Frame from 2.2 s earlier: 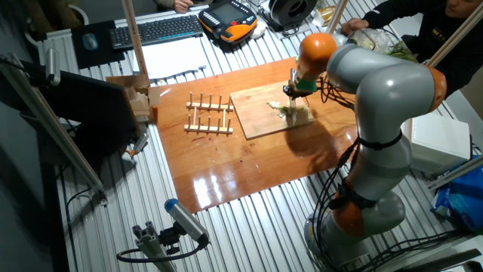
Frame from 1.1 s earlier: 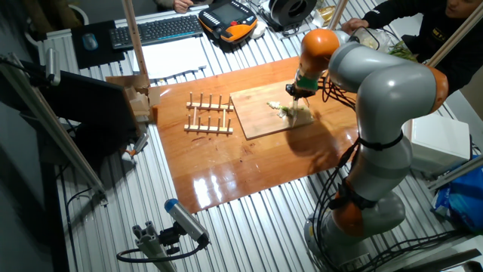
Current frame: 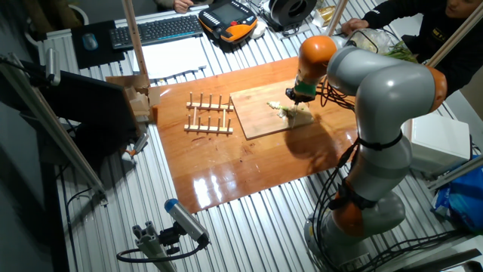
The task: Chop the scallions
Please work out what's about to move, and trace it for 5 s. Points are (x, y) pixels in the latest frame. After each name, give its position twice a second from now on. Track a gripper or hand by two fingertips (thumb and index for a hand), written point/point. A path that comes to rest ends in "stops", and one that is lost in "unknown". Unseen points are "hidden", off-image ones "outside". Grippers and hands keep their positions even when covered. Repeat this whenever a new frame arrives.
kitchen knife: (297, 101) (296, 102) (294, 104) (293, 105) (292, 104) (294, 100) (293, 97) (288, 93) (277, 88) (270, 87) (269, 91)
gripper: (295, 103)/(295, 103) (295, 104)/(295, 104) (293, 106)/(294, 106) (292, 108)/(292, 108) (292, 106)/(292, 106) (294, 101)/(294, 101) (295, 97)/(295, 97) (290, 93)/(290, 93) (279, 86)/(279, 86) (270, 86)/(270, 86) (269, 86)/(270, 86)

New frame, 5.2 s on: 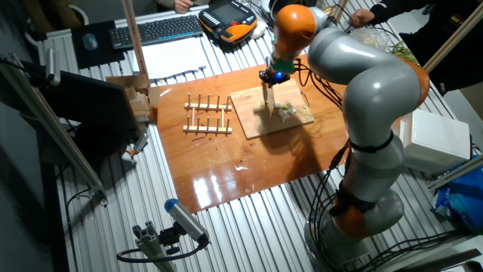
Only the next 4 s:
kitchen knife: (269, 93) (260, 91) (251, 88) (240, 90) (228, 93) (223, 96) (223, 99) (224, 103) (225, 107)
hand on the left: (190, 3)/(186, 8) (190, 3)/(186, 8) (190, 3)/(186, 8) (190, 3)/(186, 8) (190, 3)/(186, 8) (190, 3)/(186, 8) (190, 3)/(186, 8) (190, 2)/(186, 8) (174, 7)/(171, 12)
gripper: (269, 86)/(270, 86) (265, 85)/(265, 85) (253, 83)/(254, 83) (242, 83)/(242, 83) (229, 87)/(230, 87) (222, 91)/(222, 91) (223, 92)/(224, 92) (224, 96)/(224, 96) (225, 100)/(225, 100)

